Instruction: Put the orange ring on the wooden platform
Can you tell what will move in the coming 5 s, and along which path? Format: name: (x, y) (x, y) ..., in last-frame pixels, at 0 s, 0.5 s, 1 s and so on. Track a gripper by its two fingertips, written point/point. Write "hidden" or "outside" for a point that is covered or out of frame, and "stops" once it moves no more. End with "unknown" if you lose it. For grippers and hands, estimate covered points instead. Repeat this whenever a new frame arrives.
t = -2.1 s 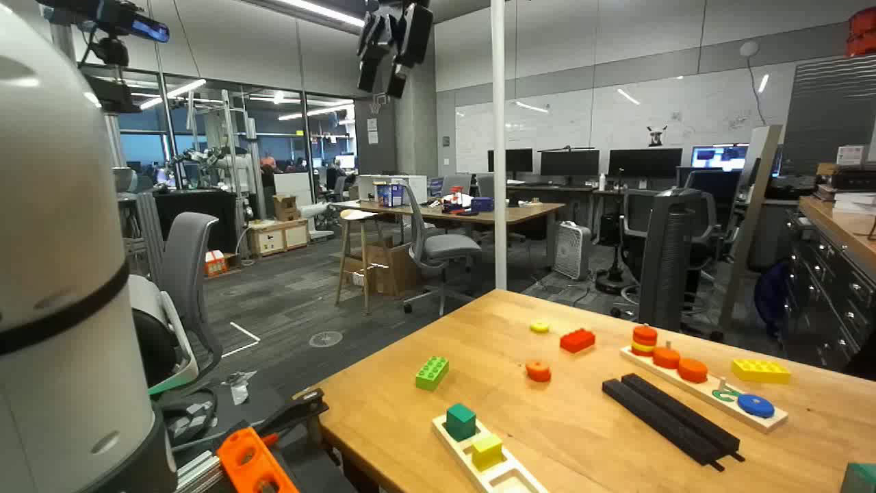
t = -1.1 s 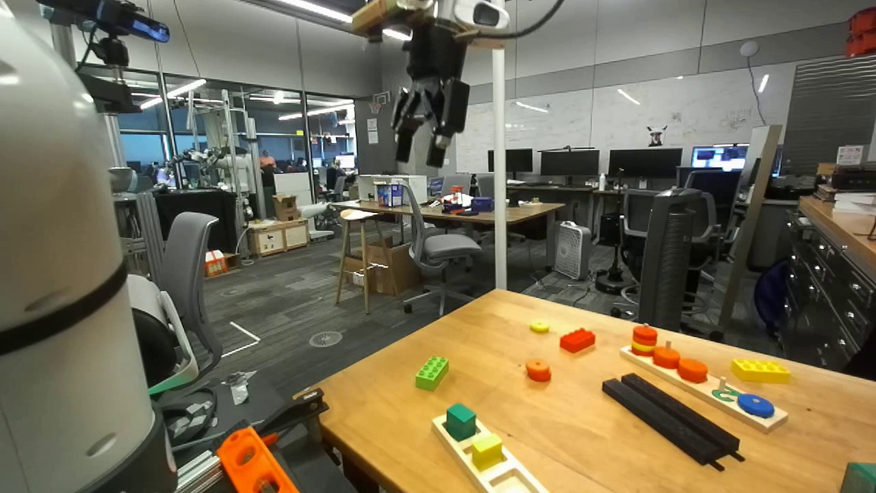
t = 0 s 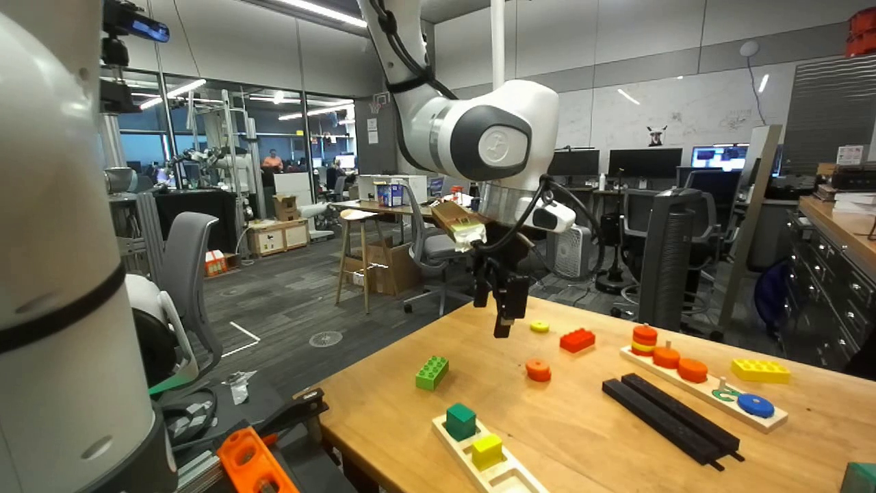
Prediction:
orange ring: (538, 368) (538, 368) (538, 368) (538, 367) (538, 367) (538, 367) (538, 367) (538, 367) (549, 357) (585, 321) (622, 284)
red ring: (539, 375) (539, 375) (539, 375) (539, 374) (539, 374) (539, 374) (539, 374) (539, 374) (549, 364) (585, 328) (622, 292)
gripper: (501, 336)/(480, 308) (524, 359)/(505, 329) (542, 373)/(522, 342) (546, 381)/(527, 350) (547, 385)/(529, 353) (551, 383)/(533, 352) (556, 382)/(537, 351) (550, 381)/(540, 364) (552, 381)/(544, 366) (590, 346)/(581, 333) (641, 289)/(631, 279)

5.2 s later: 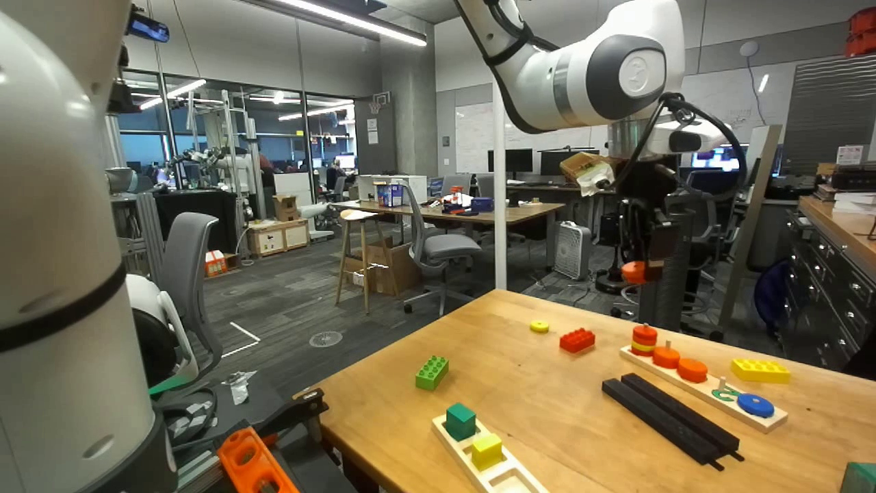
orange ring: (637, 270) (666, 295) (693, 319) (705, 338) (717, 358) (722, 365) (723, 366) (715, 367) (709, 366) stops
red ring: (637, 278) (666, 303) (693, 327) (705, 347) (717, 366) (722, 374) (723, 374) (715, 374) (709, 374) stops
gripper: (655, 280)/(644, 269) (693, 297)/(681, 287) (713, 335)/(703, 323) (726, 363)/(715, 349) (738, 381)/(727, 366) (743, 386)/(731, 371) (743, 386)/(731, 371) (734, 388)/(722, 373) (728, 387)/(716, 372) (725, 386)/(713, 370) (722, 381)/(710, 365)

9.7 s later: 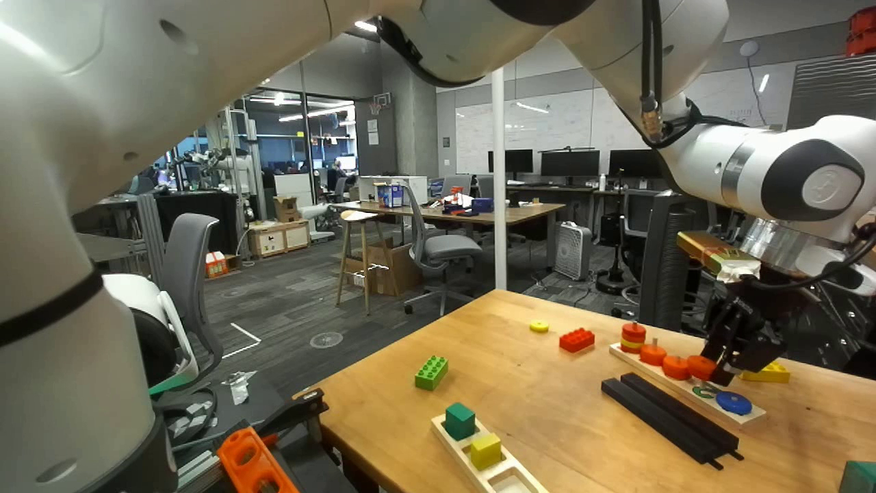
orange ring: (702, 364) (705, 366) (707, 367) (705, 366) (695, 363) (688, 367) (687, 367) (667, 378) (656, 383) stops
red ring: (702, 373) (705, 374) (707, 375) (705, 374) (695, 371) (688, 374) (687, 374) (688, 381) stops
gripper: (720, 385)/(708, 369) (721, 386)/(709, 370) (728, 389)/(716, 374) (727, 389)/(715, 373) (714, 383)/(702, 368) (704, 387)/(692, 371) (703, 387)/(692, 371) (706, 392)/(686, 365) (708, 397)/(682, 362) (678, 363)/(651, 331) (615, 284)/(578, 264)

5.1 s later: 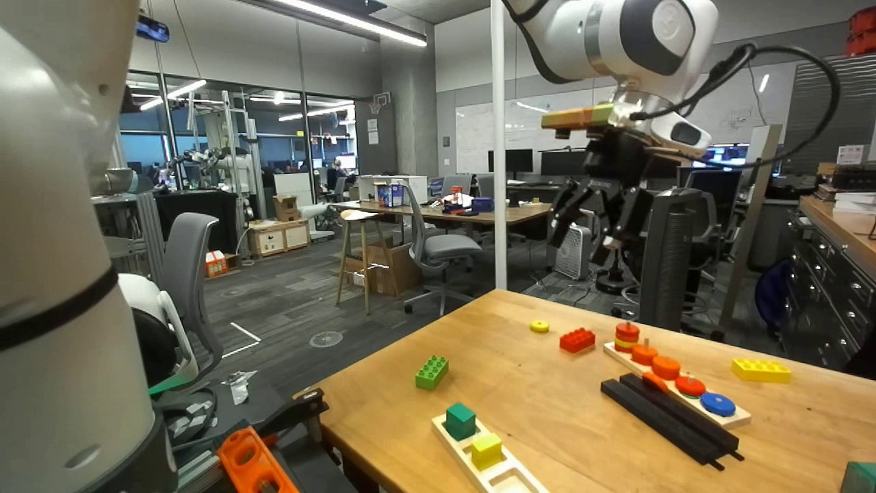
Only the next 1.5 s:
gripper: (595, 264)/(555, 248) (528, 180)/(474, 181) (471, 125)/(411, 134) (429, 132)/(373, 138)

